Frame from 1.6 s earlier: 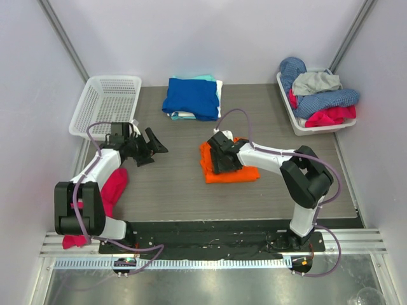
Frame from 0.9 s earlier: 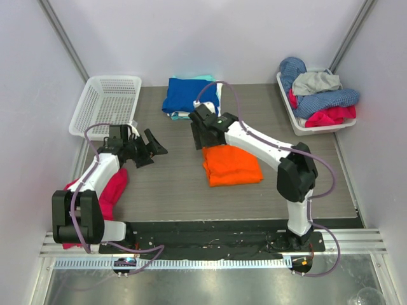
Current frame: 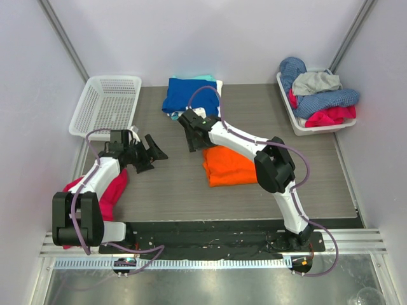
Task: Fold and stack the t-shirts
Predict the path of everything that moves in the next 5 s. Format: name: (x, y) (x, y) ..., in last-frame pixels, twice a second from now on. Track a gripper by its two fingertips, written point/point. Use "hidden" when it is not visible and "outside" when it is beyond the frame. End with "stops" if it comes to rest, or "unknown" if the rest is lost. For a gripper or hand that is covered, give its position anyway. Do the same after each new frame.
orange folded t-shirt: (232, 164) (232, 164) (231, 164) (229, 163) (228, 163) (225, 160) stops
robot's left gripper: (154, 166)/(167, 157) (154, 168)/(167, 158) (153, 168)/(167, 159) (154, 168)/(167, 159) (164, 162)/(177, 156) (186, 168)/(200, 164) (192, 167)/(205, 163) (197, 162)/(210, 158) (203, 158)/(215, 154) (206, 161)/(217, 158) (215, 161)/(215, 160)
robot's right gripper: (196, 150)/(210, 147) (201, 159)/(214, 156) (205, 158)/(209, 156) (208, 156)/(208, 156) (206, 156)/(206, 156) (204, 149)/(205, 149) (205, 148)/(205, 148) stops

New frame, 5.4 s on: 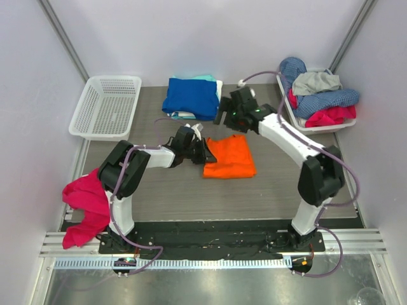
orange folded t-shirt: (230, 158) (230, 142) (229, 129) (222, 110) (209, 90) (203, 85) (198, 86) (193, 85) (191, 88) stops
robot's left gripper: (215, 161)/(216, 161) (226, 135)/(227, 135) (223, 127)/(224, 127) (222, 106)/(223, 106) (202, 82)/(203, 82) (202, 82)/(203, 82) (190, 81)/(191, 81) (183, 83)/(184, 83) (169, 91)/(181, 87) (147, 86)/(165, 81) (129, 135)/(150, 129)
robot's right gripper: (215, 122)/(233, 128) (237, 150)/(256, 157) (243, 169)/(261, 176) (243, 175)/(260, 182) (242, 180)/(260, 188) (242, 180)/(259, 187) (241, 180)/(258, 188) (240, 181)/(257, 189) (238, 180)/(255, 188) (242, 167)/(261, 174) (245, 166)/(267, 171)

